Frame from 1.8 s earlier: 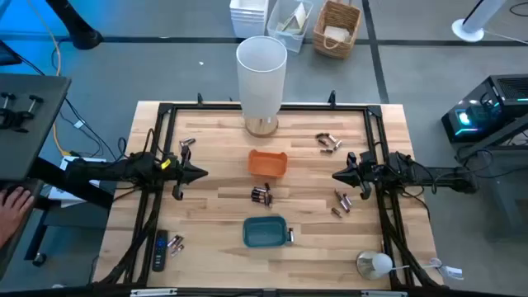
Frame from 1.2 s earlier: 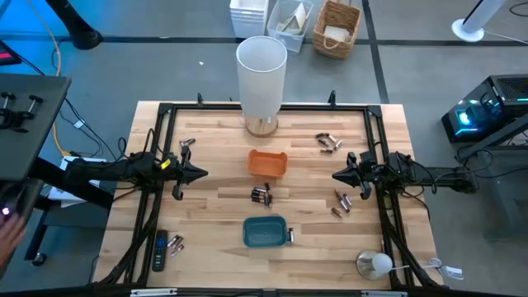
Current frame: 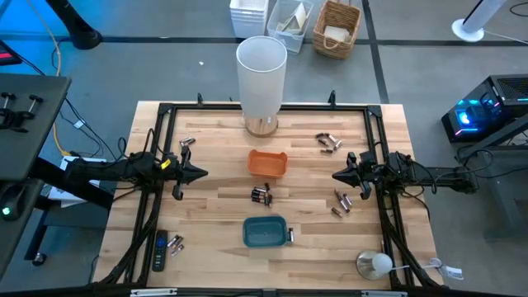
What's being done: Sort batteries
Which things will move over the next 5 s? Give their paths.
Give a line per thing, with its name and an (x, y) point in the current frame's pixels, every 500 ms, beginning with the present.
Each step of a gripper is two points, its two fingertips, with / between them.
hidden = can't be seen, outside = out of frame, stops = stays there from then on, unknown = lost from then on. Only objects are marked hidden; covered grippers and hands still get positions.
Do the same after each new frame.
black and copper battery: (267, 187) (267, 187) (267, 187) (267, 187) hidden (267, 187) hidden hidden hidden hidden (299, 177)
black and copper battery: (270, 200) (270, 200) (270, 200) (270, 200) (270, 200) (270, 200) (270, 201) (272, 201) (277, 202) (282, 202) (285, 202)
robot's left gripper: (208, 174)/(208, 174) (198, 161)/(198, 161) (233, 147)/(233, 148) (253, 185)/(252, 194) (258, 192)/(254, 202) (260, 197)/(259, 201) (260, 201)/(259, 205) (262, 197)/(261, 200) (262, 182)/(261, 188) (261, 186)/(260, 195) (256, 189)/(256, 197)

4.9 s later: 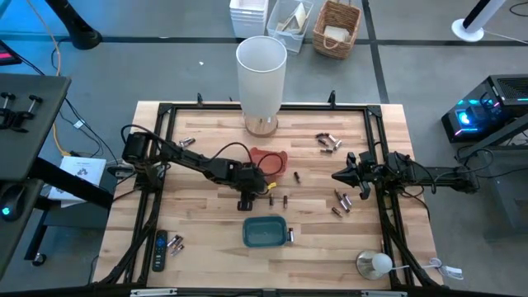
black and copper battery: (297, 177) (306, 174) (314, 171) (321, 168) (327, 166) (332, 164) (337, 161) (341, 160) (344, 159) stops
robot's left gripper: (257, 188)/(256, 196) (256, 194)/(256, 196) (264, 165)/(265, 167) (261, 161)/(262, 167) (248, 153)/(249, 163) (197, 142)/(202, 148) (189, 140)/(194, 146) (194, 147)/(195, 149) (237, 145)/(237, 146) (262, 149)/(264, 153) (227, 128)/(234, 136)

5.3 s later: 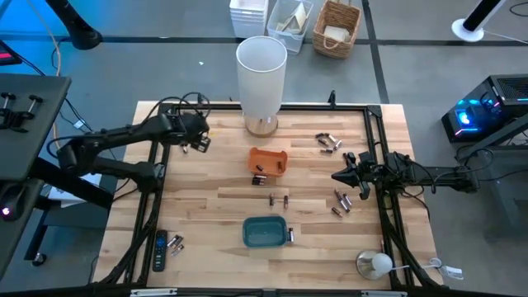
robot's left gripper: (186, 135)/(196, 139) (182, 150)/(192, 149) (180, 153)/(189, 150) (197, 151)/(199, 151) (243, 189)/(243, 191) (258, 231)/(257, 234) (235, 219)/(234, 228) (190, 255)/(188, 265) (178, 247)/(179, 256) (178, 245)/(180, 251) (193, 244)/(194, 245)

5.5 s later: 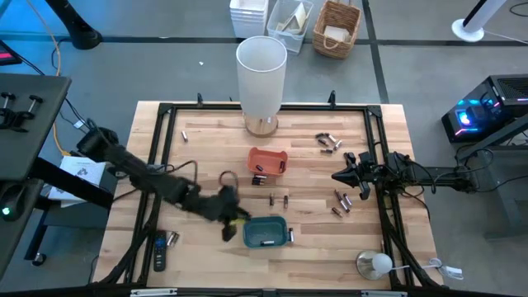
black and copper battery: (260, 167) (260, 167) (260, 167) (260, 167) (260, 167) (260, 167) (260, 167) (260, 167) hidden (278, 167) (278, 167)
black and copper battery: (175, 240) (175, 240) (175, 240) hidden hidden hidden hidden hidden hidden (266, 157) (266, 157)
robot's left gripper: (250, 218)/(250, 220) (261, 225)/(260, 232) (225, 204)/(226, 213) (175, 239)/(179, 245) (174, 240)/(179, 245) (178, 242)/(182, 245) (204, 226)/(205, 228) (260, 158)/(261, 159) (264, 151)/(269, 157) (260, 180)/(259, 190) (261, 185)/(260, 192)

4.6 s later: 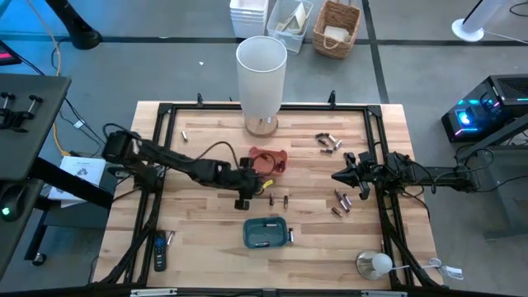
robot's left gripper: (260, 180)/(259, 189) (260, 186)/(259, 192) (264, 179)/(263, 185) (260, 184)/(260, 190) (264, 190)/(264, 191) (270, 152)/(271, 155) (264, 172)/(262, 181) (260, 175)/(258, 182) (207, 135)/(212, 139) (184, 135)/(191, 135) (183, 137)/(189, 135)

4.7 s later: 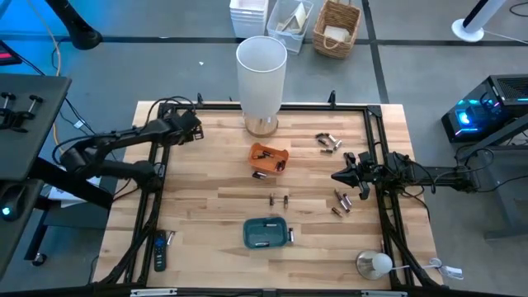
silver battery: hidden hidden hidden hidden hidden (270, 240) (260, 235) stops
robot's left gripper: (181, 137)/(187, 136) (182, 141)/(187, 138) (194, 138)/(195, 138) (227, 174)/(227, 175) (261, 212)/(260, 214) (271, 237)/(268, 242) (264, 173)/(264, 184) (256, 177)/(253, 186) (257, 175)/(254, 184) (257, 179)/(254, 187) (260, 180)/(259, 186)

